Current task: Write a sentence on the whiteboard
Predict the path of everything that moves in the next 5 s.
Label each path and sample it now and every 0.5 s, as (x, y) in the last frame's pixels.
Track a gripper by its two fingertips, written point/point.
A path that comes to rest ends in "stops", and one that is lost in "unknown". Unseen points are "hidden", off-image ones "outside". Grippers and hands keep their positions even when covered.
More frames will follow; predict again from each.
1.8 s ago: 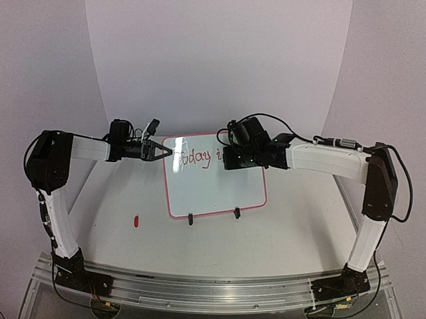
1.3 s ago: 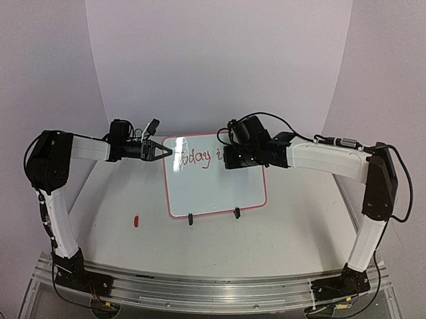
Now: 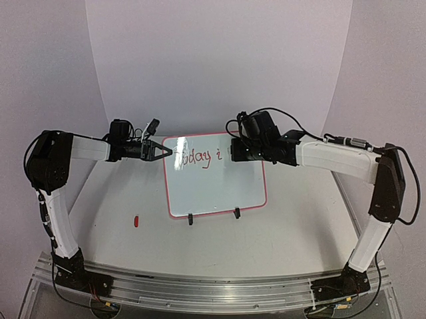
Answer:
red whiteboard marker: (230, 150) (229, 149) (227, 149) (227, 150) (229, 152) (230, 154) (229, 155) (228, 156) (227, 153) (221, 153) (203, 166)
robot's right gripper: (234, 149)/(235, 149) (235, 150)/(236, 150) (230, 149)/(231, 149) (230, 152)/(231, 152) (234, 154)/(235, 154) (235, 155)/(236, 155) (233, 156)/(234, 156) (231, 155)/(232, 155) (232, 157)/(233, 157) (220, 156)/(221, 156) (193, 179)/(194, 179)

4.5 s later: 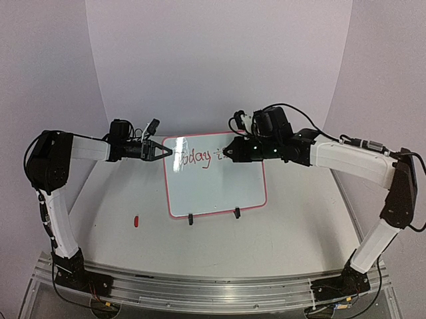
red whiteboard marker: (222, 152) (204, 165) (186, 178) (185, 176) (184, 179) (186, 187) (187, 191) (184, 191) (181, 190) (183, 187) (183, 187)
robot's right gripper: (224, 153)/(225, 153) (193, 180)/(194, 179) (190, 178)/(190, 178) (188, 177)/(189, 176) (188, 179)/(189, 178) (192, 188)/(193, 187) (189, 194)/(190, 194) (187, 194)/(188, 194) (184, 190)/(185, 189) (186, 186)/(187, 186) (188, 185)/(189, 184)

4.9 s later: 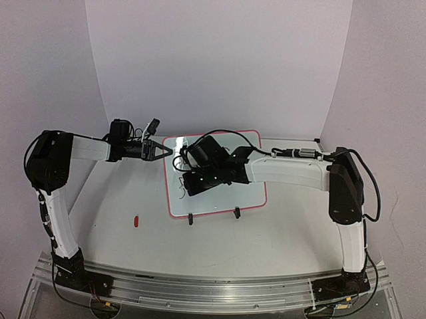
red whiteboard marker: (183, 187) (184, 186) (188, 182) (192, 179) (192, 179) (192, 180) (192, 181) (194, 184) (195, 184) (195, 179) (195, 178)
robot's right gripper: (187, 185)/(188, 184) (189, 184)/(190, 184) (192, 184)/(193, 183) (195, 178)/(196, 178) (195, 176)/(196, 176) (195, 181)/(196, 180) (196, 180)/(197, 180) (198, 185)/(199, 184) (200, 185)/(200, 185) (200, 178)/(201, 177) (200, 178)/(201, 178)

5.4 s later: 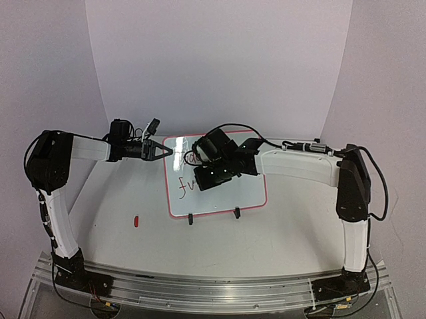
red whiteboard marker: (196, 180) (197, 184) (197, 185) (195, 177) (198, 173) (200, 172) (199, 174) (200, 177) (201, 181) stops
robot's right gripper: (200, 181)/(201, 181) (201, 185)/(202, 185) (201, 185)/(202, 185) (198, 178)/(199, 178) (203, 170)/(204, 170) (203, 173)/(204, 173) (203, 173)/(204, 172) (204, 175)/(205, 174) (205, 182)/(206, 181) stops

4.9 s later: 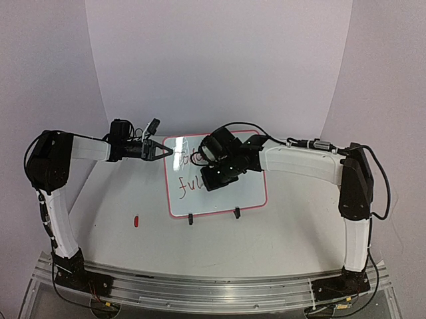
red whiteboard marker: (203, 184) (203, 180) (204, 176) (204, 172) (204, 173) (204, 175) (205, 180) (207, 182) (208, 184) (210, 180) (216, 176)
robot's right gripper: (207, 183)/(208, 183) (206, 183)/(207, 183) (207, 172)/(207, 172) (207, 171)/(208, 171) (207, 171)/(208, 171) (208, 174)/(209, 174) (208, 181)/(209, 181) (210, 182)/(211, 182) (212, 183)/(213, 183) (212, 178)/(213, 178) (220, 174)/(220, 174)

